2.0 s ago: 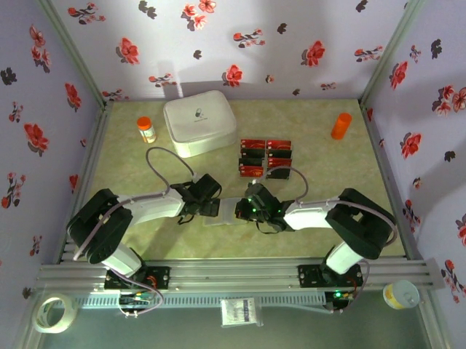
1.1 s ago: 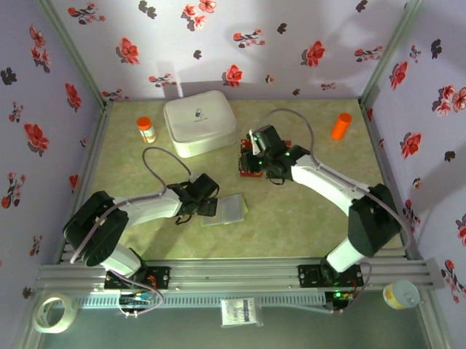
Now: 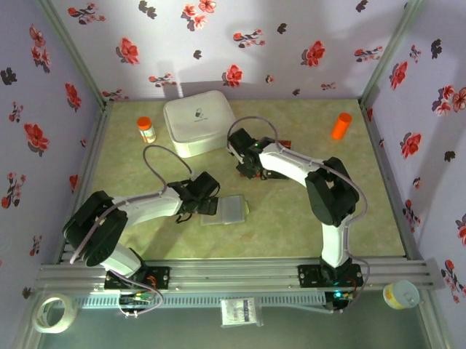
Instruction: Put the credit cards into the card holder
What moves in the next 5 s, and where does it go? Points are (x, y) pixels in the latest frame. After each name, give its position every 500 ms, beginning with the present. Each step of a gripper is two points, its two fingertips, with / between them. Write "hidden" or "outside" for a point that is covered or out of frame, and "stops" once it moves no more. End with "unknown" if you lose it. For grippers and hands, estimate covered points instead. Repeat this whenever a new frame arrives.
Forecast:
red credit card: (251, 172) hidden hidden hidden (239, 181) (228, 197) (224, 200) (222, 202) (224, 201) stops
robot's right gripper: (249, 171)/(256, 165) (253, 170)/(255, 168) (255, 170)/(255, 170) (251, 164)/(251, 164) (243, 185)/(244, 185) (230, 198)/(230, 198) (226, 203)/(226, 203) (226, 203)/(226, 203) (226, 200)/(227, 200) (233, 202)/(233, 202) (231, 202)/(231, 202)

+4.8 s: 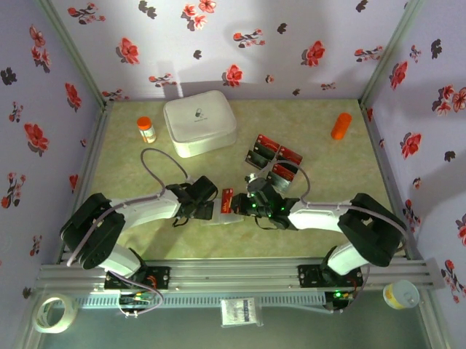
red credit card: (227, 201) (225, 202) (223, 204) (224, 207) (224, 209) (224, 210) (224, 210) (222, 211) (220, 211) (220, 210) (214, 210)
robot's right gripper: (232, 202)/(232, 202) (230, 203)/(230, 203) (228, 206)/(229, 206) (229, 209)/(230, 209) (230, 212)/(231, 212) (230, 212)/(230, 212) (230, 212)/(231, 212) (228, 213)/(229, 213) (225, 212)/(231, 213) (229, 209)/(230, 209) (222, 212)/(223, 212)

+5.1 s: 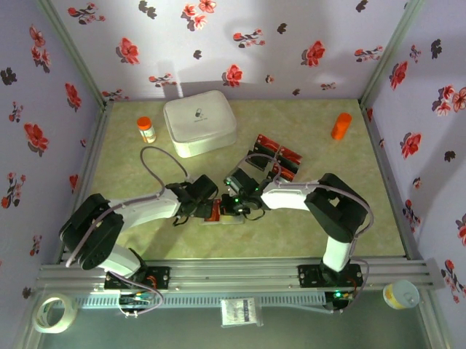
robot's left gripper: (179, 204)/(204, 207) (173, 205)/(199, 207) (170, 209)/(196, 212) (170, 209)/(196, 212) (167, 203)/(194, 203) (171, 206)/(197, 207) (171, 207)/(197, 207) (171, 207)/(197, 207) (172, 199)/(198, 198) (182, 198)/(207, 195) (192, 195)/(217, 192)
robot's right gripper: (222, 212)/(222, 212) (222, 211)/(222, 211) (221, 206)/(221, 206) (216, 208)/(217, 208) (215, 209)/(215, 209) (215, 205)/(216, 205) (219, 209)/(219, 209) (215, 213)/(216, 213) (215, 213)/(216, 213) (218, 205)/(219, 205) (234, 200)/(235, 200)

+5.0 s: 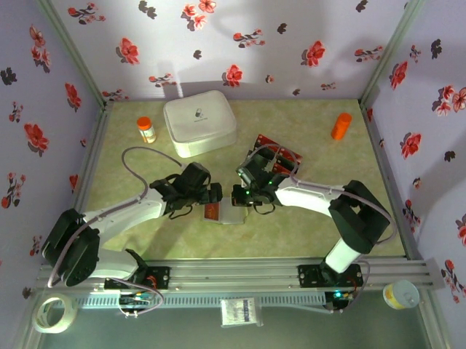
robot's left gripper: (192, 195)/(217, 192) (204, 194)/(226, 193) (208, 205)/(230, 205) (203, 206)/(227, 207) (202, 208)/(223, 210) (203, 208)/(222, 210) (202, 208)/(222, 210) (198, 204)/(222, 206) (178, 192)/(204, 189) (171, 196)/(196, 191) (170, 200)/(195, 196)
robot's right gripper: (234, 200)/(235, 200) (238, 198)/(239, 198) (238, 202)/(238, 202) (236, 203)/(236, 203) (231, 204)/(232, 204) (229, 199)/(237, 199) (225, 199)/(232, 201) (223, 198)/(229, 201) (212, 201)/(221, 203) (202, 204)/(212, 206) (208, 201)/(214, 203)

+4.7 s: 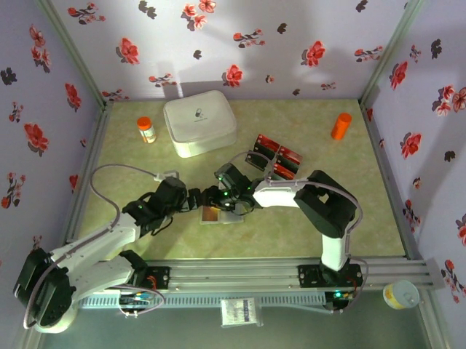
black credit card: (277, 180) (277, 180) (277, 180) (277, 180) hidden hidden (277, 180) (275, 179) (272, 178) (269, 177) (261, 167)
clear stand with cards: (274, 162) (274, 162) (274, 162) (274, 162) (274, 162) (274, 162) (274, 162) (277, 161) (281, 160) (285, 159) (285, 159)
robot's left gripper: (170, 198)/(195, 194) (170, 200)/(195, 196) (171, 203)/(196, 199) (175, 207)/(200, 205) (182, 211)/(207, 212) (179, 210)/(205, 210) stops
robot's right gripper: (202, 202)/(211, 205) (214, 199)/(216, 200) (216, 202)/(216, 202) (214, 203)/(215, 204) (218, 195)/(219, 195) (253, 178)/(261, 178) (275, 177)/(283, 175) (278, 178)/(284, 176) (278, 178)/(281, 177) (277, 178)/(277, 178) (264, 165)/(264, 165)

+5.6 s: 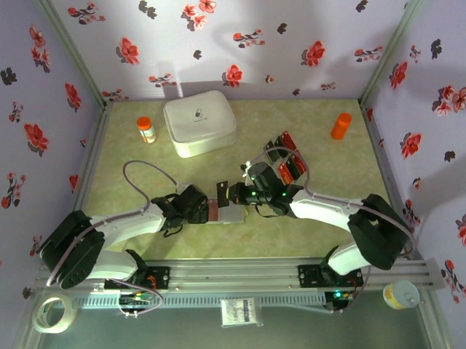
black credit card: (223, 194) (221, 200) (219, 202) (218, 201) (220, 198) (221, 200) (222, 201) (224, 203) (223, 206) (223, 208) (223, 210)
robot's right gripper: (229, 194)/(229, 194) (226, 201)/(226, 201) (225, 201)/(225, 202) (224, 201)/(225, 201) (225, 198)/(225, 199) (232, 201)/(232, 201) (229, 200)/(229, 200) (229, 203)/(229, 203) (227, 205)/(228, 205) (229, 209)/(229, 209) (228, 211)/(229, 211)

